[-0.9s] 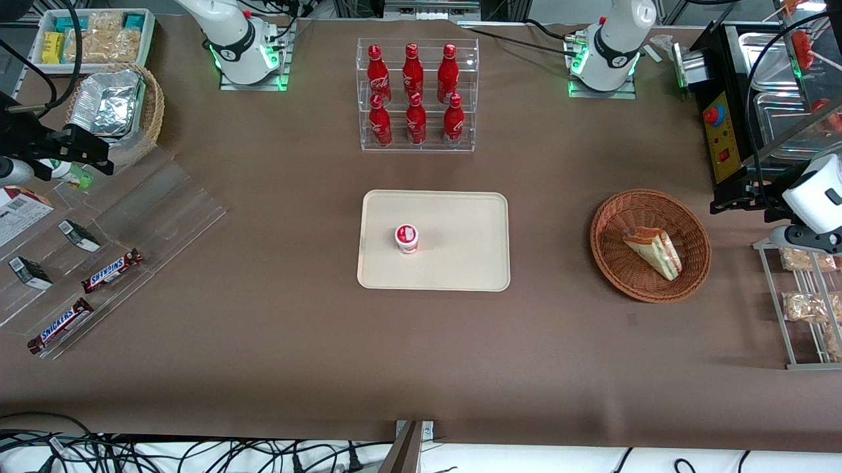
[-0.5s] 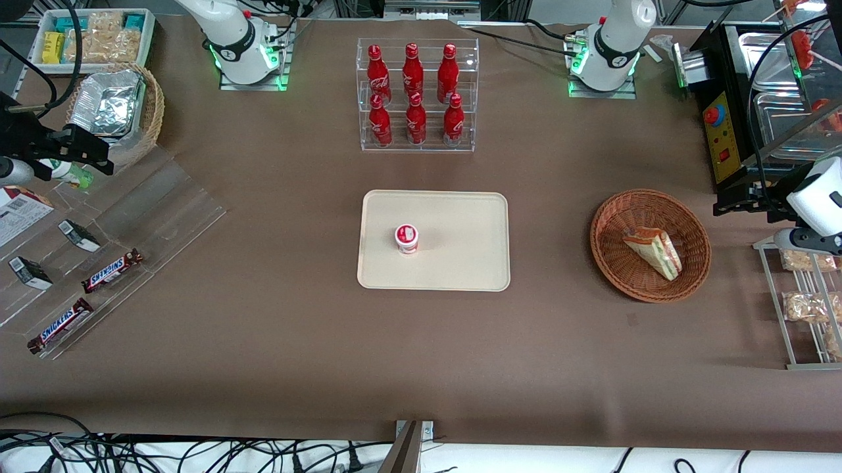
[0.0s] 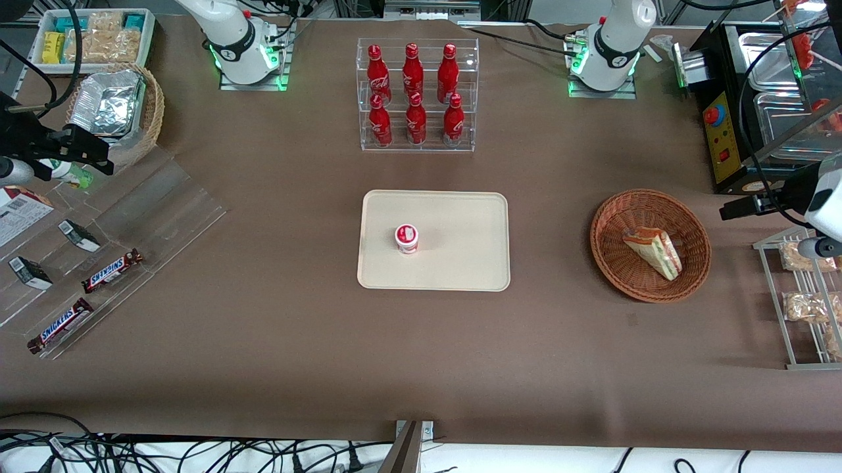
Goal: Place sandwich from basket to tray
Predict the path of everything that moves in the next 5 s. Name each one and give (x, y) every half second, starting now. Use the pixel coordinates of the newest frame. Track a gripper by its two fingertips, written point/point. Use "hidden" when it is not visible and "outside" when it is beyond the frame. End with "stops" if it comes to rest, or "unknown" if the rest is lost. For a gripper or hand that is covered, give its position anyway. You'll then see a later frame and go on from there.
wrapped triangular sandwich: (655, 251) (655, 251) (655, 251) (655, 251) (655, 251) (655, 250) (654, 246) (650, 229) (590, 222) (533, 230) (477, 248)
gripper: (723, 214)/(771, 206) (686, 247)/(716, 221) (666, 250)/(692, 226) (652, 250)/(675, 225) (649, 255)/(671, 229) (649, 253)/(663, 236) (650, 245)/(658, 234) (649, 222)/(662, 212) (586, 208)/(601, 203) (516, 207)/(531, 205) (470, 223)/(484, 222)

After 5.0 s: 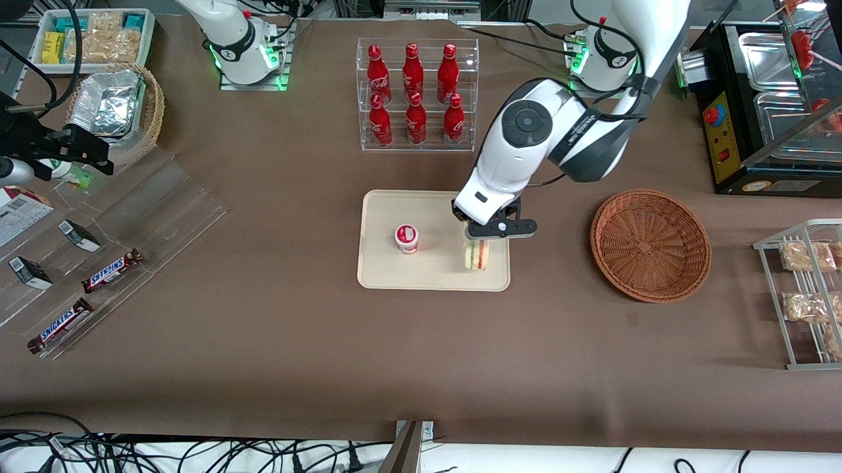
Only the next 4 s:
gripper: (470, 223)/(484, 222) (467, 233)/(480, 232) (467, 242)/(479, 241) (464, 241)/(477, 239) (454, 240)/(487, 236) (456, 244)/(493, 238) (482, 244)/(523, 232) (586, 254)/(631, 243) (669, 243)/(717, 240)

